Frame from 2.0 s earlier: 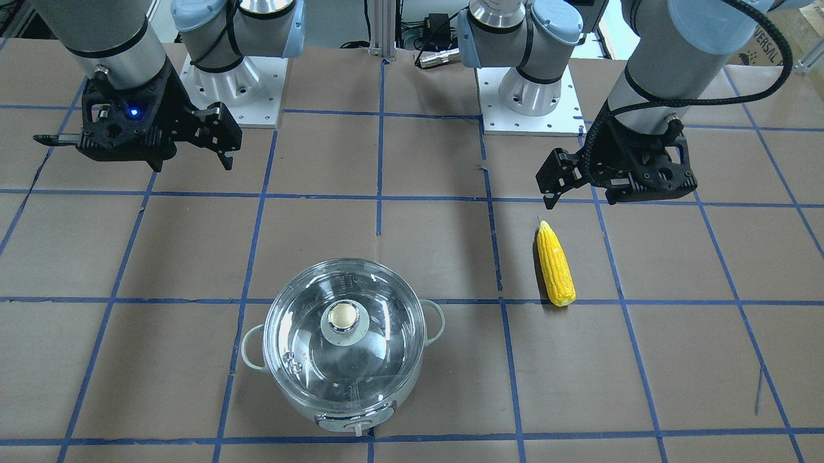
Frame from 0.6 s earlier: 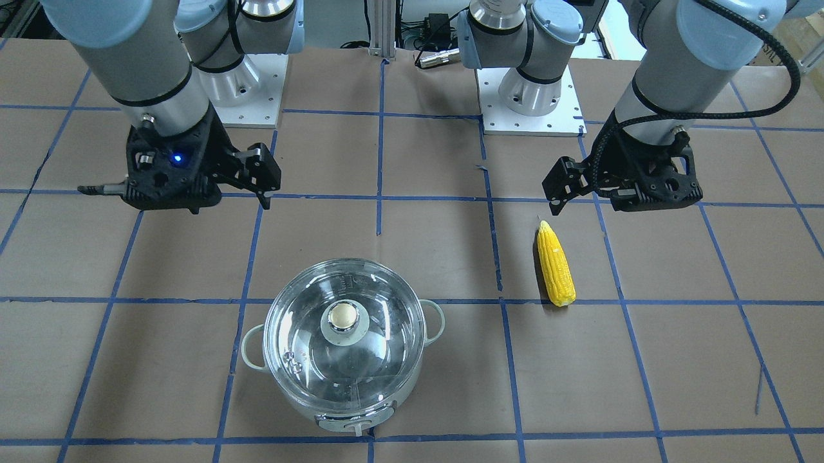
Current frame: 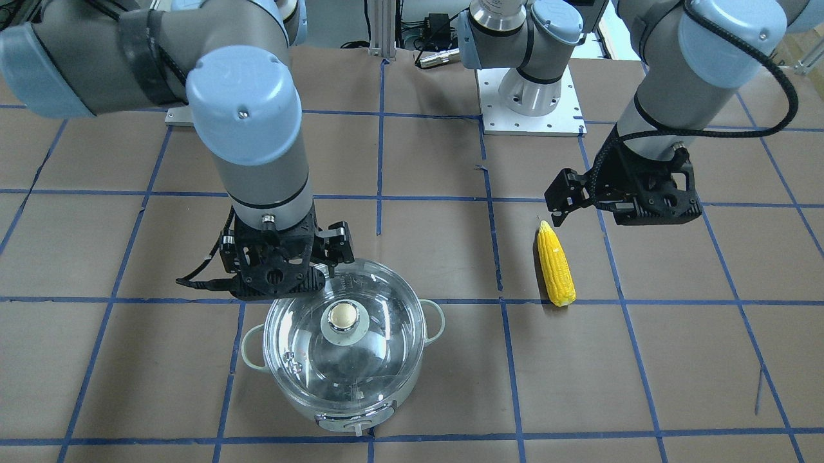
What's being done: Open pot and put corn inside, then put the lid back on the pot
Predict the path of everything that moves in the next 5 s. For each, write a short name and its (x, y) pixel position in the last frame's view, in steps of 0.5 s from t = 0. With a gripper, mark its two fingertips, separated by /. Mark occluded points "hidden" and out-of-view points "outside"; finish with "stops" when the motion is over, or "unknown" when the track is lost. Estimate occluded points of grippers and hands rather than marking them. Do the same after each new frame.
glass pot lid with knob: (344, 328) (344, 328) (344, 328) (344, 328) (344, 328) (342, 328) (341, 329) (338, 327) (329, 316) (321, 305) (253, 281)
yellow corn cob: (555, 265) (555, 265) (555, 265) (555, 265) (555, 265) (555, 265) (555, 265) (556, 265) (560, 268) (564, 270) (543, 249)
robot's left gripper: (613, 219)/(557, 221) (597, 274)/(544, 269) (595, 290)/(548, 284) (582, 278)/(539, 273) (581, 273)/(539, 272) (581, 275)/(540, 278) (580, 273)/(539, 278) (572, 273)/(536, 277) (559, 277)/(545, 278) (568, 281)/(556, 282) (593, 265)/(580, 267)
robot's right gripper: (329, 272)/(264, 277) (355, 304)/(293, 308) (365, 314)/(303, 318) (370, 323)/(309, 327) (370, 328)/(314, 333) (364, 331)/(322, 334) (360, 331)/(325, 334) (352, 332)/(321, 335) (351, 329)/(320, 331) (339, 302)/(305, 305) (269, 268)/(229, 274)

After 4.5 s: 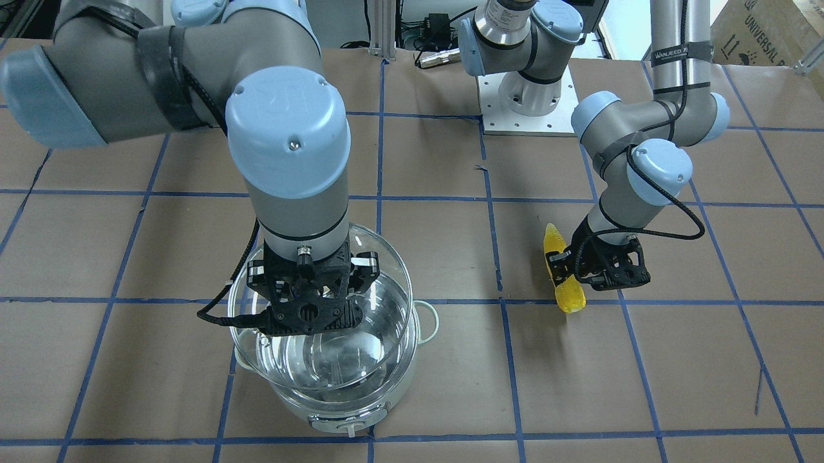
glass pot lid with knob: (321, 305) (252, 281) (183, 257) (119, 238) (80, 237) (86, 240) (117, 204) (136, 190) (150, 181) (164, 183) (191, 203)
yellow corn cob: (564, 270) (542, 249) (521, 228) (488, 217) (405, 251) (375, 277) (349, 301) (340, 322) (336, 342) (333, 351) (333, 351)
robot's left gripper: (568, 281)/(556, 282) (594, 265)/(580, 267) (540, 229)/(524, 232) (464, 237)/(448, 241) (416, 263)/(399, 266) (385, 289)/(367, 291) (360, 307)/(339, 309) (375, 299)/(317, 303) (420, 290)/(361, 279) (514, 252)/(460, 238) (603, 212)/(553, 209)
robot's right gripper: (339, 301)/(304, 304) (268, 267)/(228, 274) (165, 237)/(122, 245) (99, 224)/(55, 232) (91, 228)/(46, 236) (102, 230)/(58, 238) (126, 196)/(85, 203) (145, 172)/(105, 179) (160, 162)/(122, 168) (176, 168)/(140, 174) (181, 177)/(145, 182)

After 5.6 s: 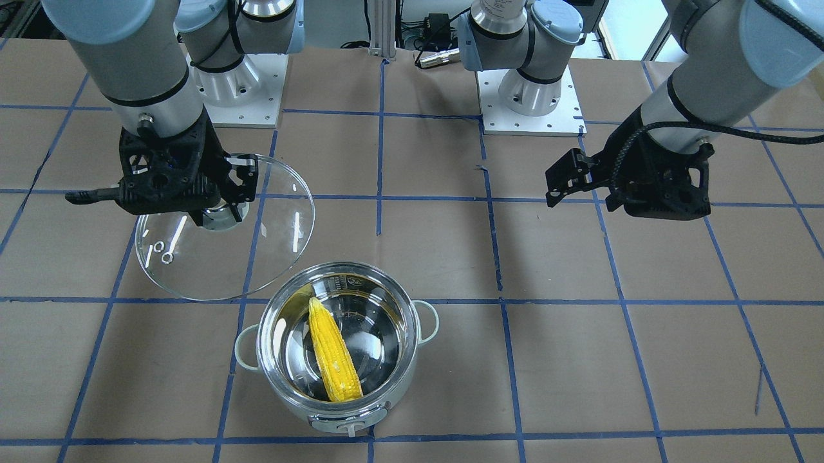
glass pot lid with knob: (225, 228) (248, 252) (270, 275) (290, 292) (308, 302) (325, 318) (330, 322) (335, 325) stops
robot's left gripper: (608, 205)/(553, 201) (584, 208)/(528, 201) (606, 202)/(548, 204) (612, 200)/(554, 205) (612, 201)/(554, 206) (612, 198)/(554, 203) (611, 193)/(552, 198) (613, 197)/(553, 201) (611, 204)/(552, 208) stops
robot's right gripper: (237, 216)/(203, 220) (263, 249)/(229, 253) (279, 268)/(246, 272) (311, 289)/(278, 294) (326, 304)/(295, 310) (339, 314)/(308, 319) (347, 319)/(316, 324) (349, 323)/(319, 328) (350, 326)/(320, 331) (348, 331)/(317, 336) (350, 342)/(319, 347)

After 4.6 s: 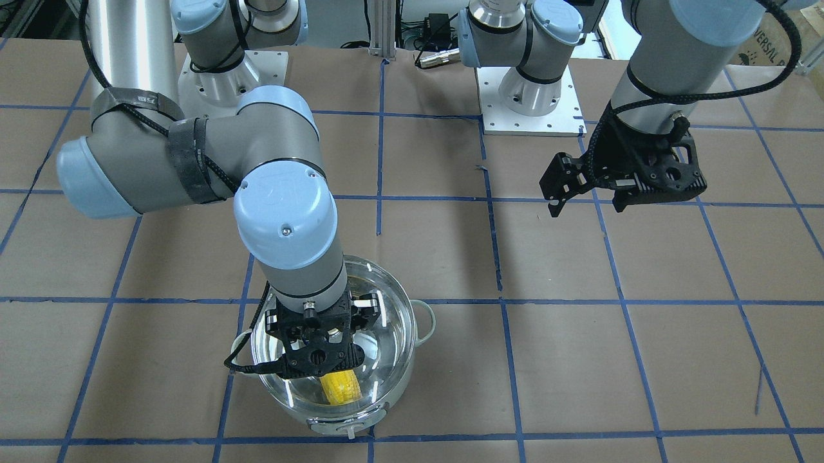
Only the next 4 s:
robot's right gripper: (348, 336)/(317, 341) (351, 342)/(320, 347) (360, 338)/(321, 345) (370, 331)/(309, 342) (345, 338)/(281, 347) (286, 330)/(217, 340) (249, 301)/(177, 312) (241, 241)/(172, 249) (237, 197)/(172, 202)

